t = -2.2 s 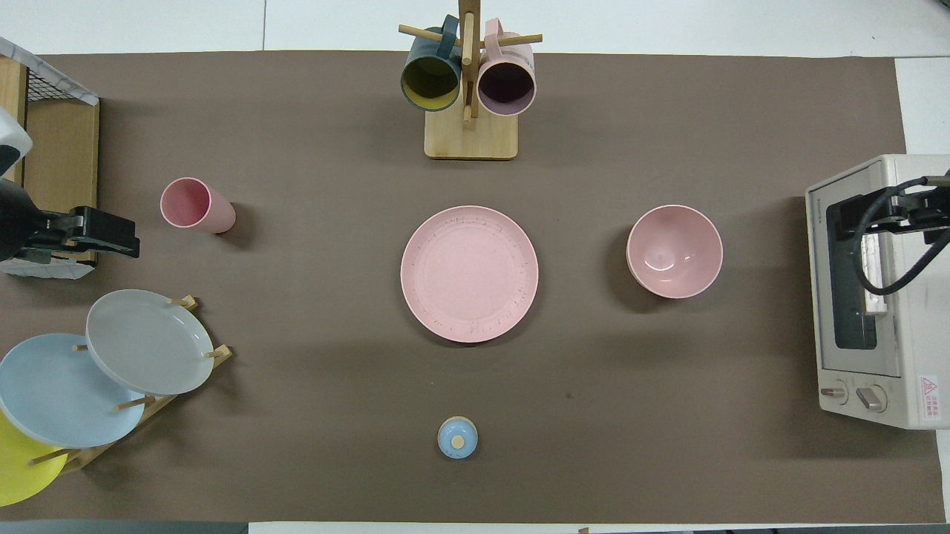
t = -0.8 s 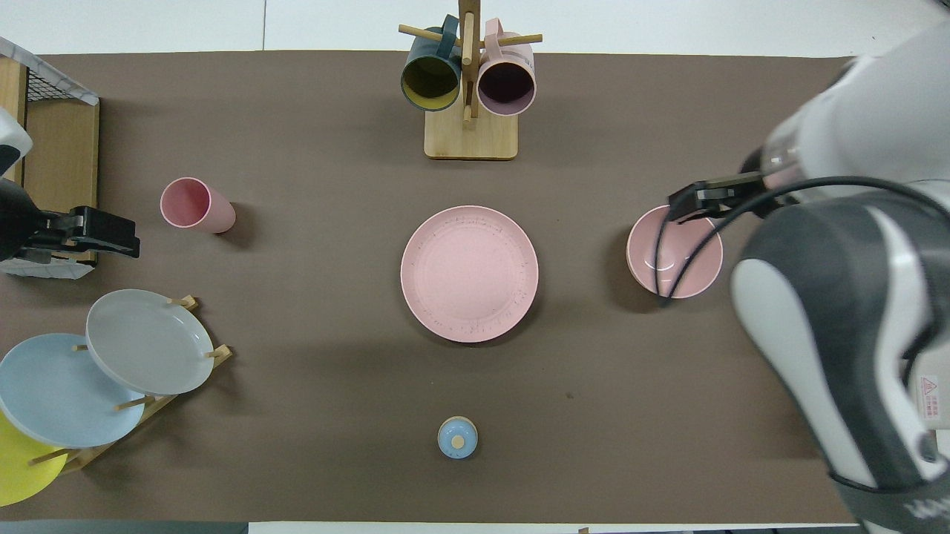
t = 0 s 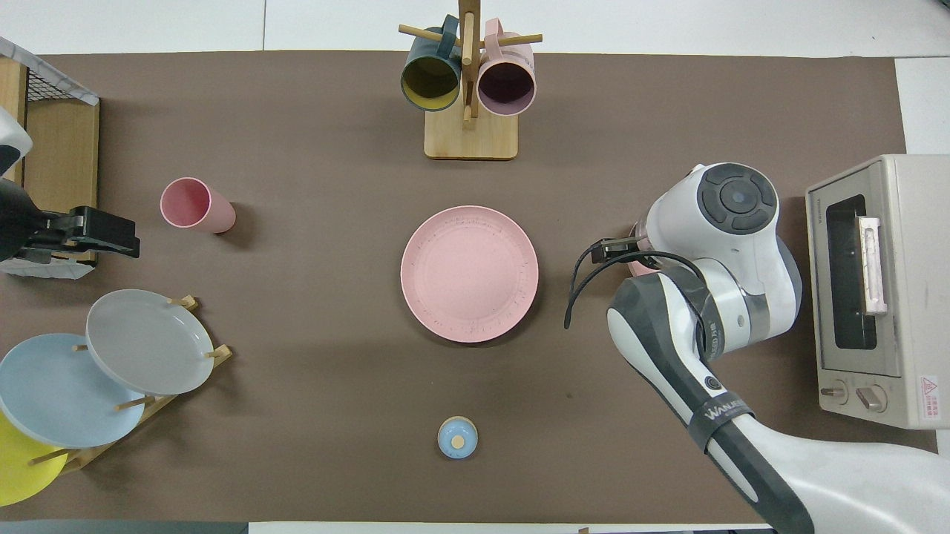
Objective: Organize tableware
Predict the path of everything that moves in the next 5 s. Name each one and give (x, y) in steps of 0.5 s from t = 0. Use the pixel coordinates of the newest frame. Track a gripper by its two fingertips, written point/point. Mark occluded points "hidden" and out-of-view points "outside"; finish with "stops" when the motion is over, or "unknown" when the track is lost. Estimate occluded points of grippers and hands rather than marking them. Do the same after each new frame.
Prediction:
pink bowl: (674, 252) hidden hidden hidden (517, 261) (462, 273) (464, 276) (465, 280) stops
robot's left gripper: (129, 246)/(45, 252) (129, 246)/(45, 252) (129, 246)/(45, 252) (130, 245)/(47, 251) (139, 221)/(61, 229) (179, 194)/(114, 203) (220, 188)/(162, 195) (231, 190)/(176, 198) (238, 195)/(190, 204) (223, 202)/(219, 202) (208, 190)/(205, 191)
robot's right gripper: (660, 250)/(605, 254) (645, 257)/(610, 261) (633, 259)/(621, 261) (600, 258)/(597, 259) (436, 275)/(433, 276) (425, 264)/(422, 264) (423, 267)/(421, 267) (429, 275)/(426, 275) (427, 281)/(424, 281) (428, 277)/(410, 276) (523, 228)/(458, 225)

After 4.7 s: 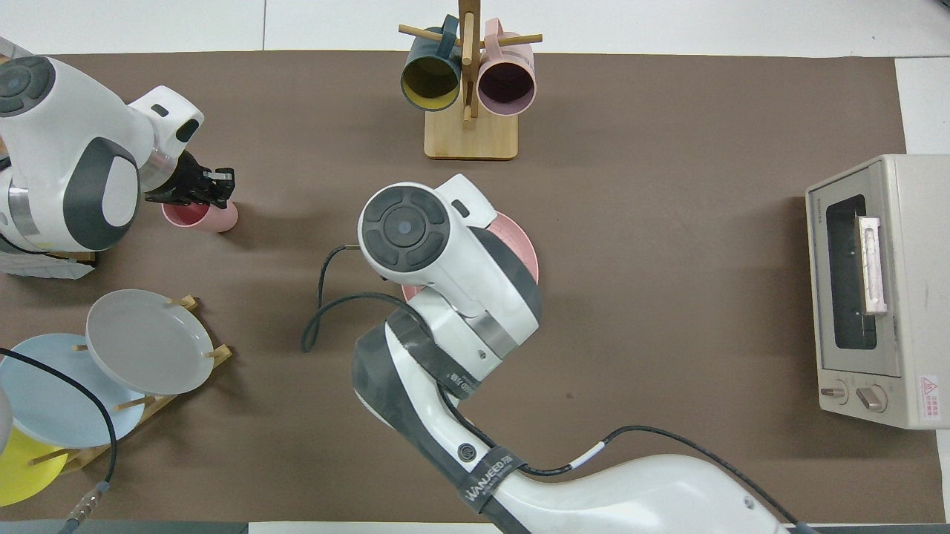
pink cup: (199, 205) (184, 193) (280, 210) (386, 229) (437, 246) hidden hidden (460, 279) stops
robot's left gripper: (220, 200)/(217, 201) (194, 185)/(190, 185) (292, 188)/(288, 189) (435, 221)/(431, 222) (464, 237)/(461, 238) (468, 252)/(465, 253) (473, 260)/(470, 261) (481, 266)/(478, 267) (495, 260)/(450, 274) (383, 224)/(312, 246) (136, 236)/(55, 247)
robot's right gripper: (448, 257)/(406, 255) (608, 207)/(538, 206) (808, 188)/(727, 194) (834, 219)/(757, 222) (859, 230)/(784, 234) (878, 226)/(802, 232) (874, 228)/(799, 234) (883, 228)/(807, 234) (886, 227)/(810, 233) (893, 228)/(815, 235) (902, 232)/(824, 237)

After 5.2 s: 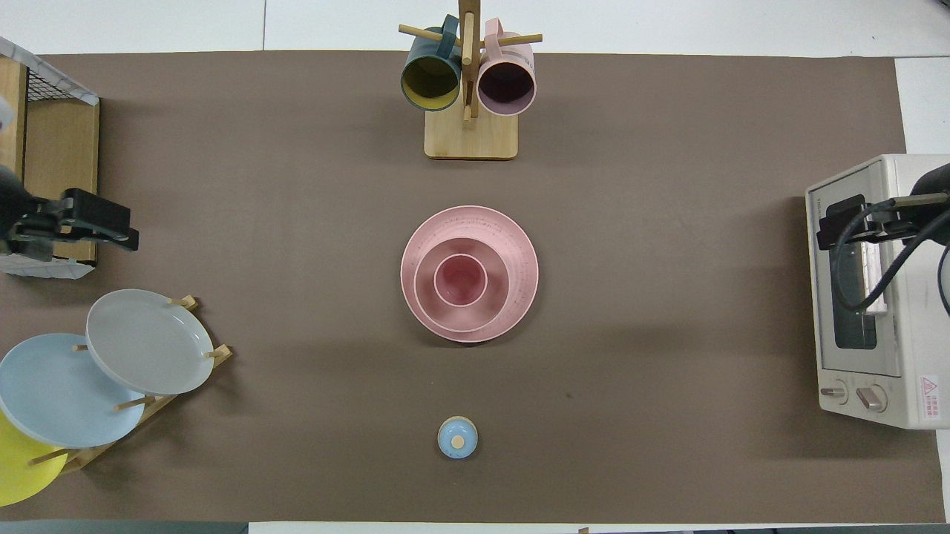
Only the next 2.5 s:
robot's left gripper: (116, 252)/(36, 261) (134, 255)/(57, 263) (115, 248)/(34, 256) stops

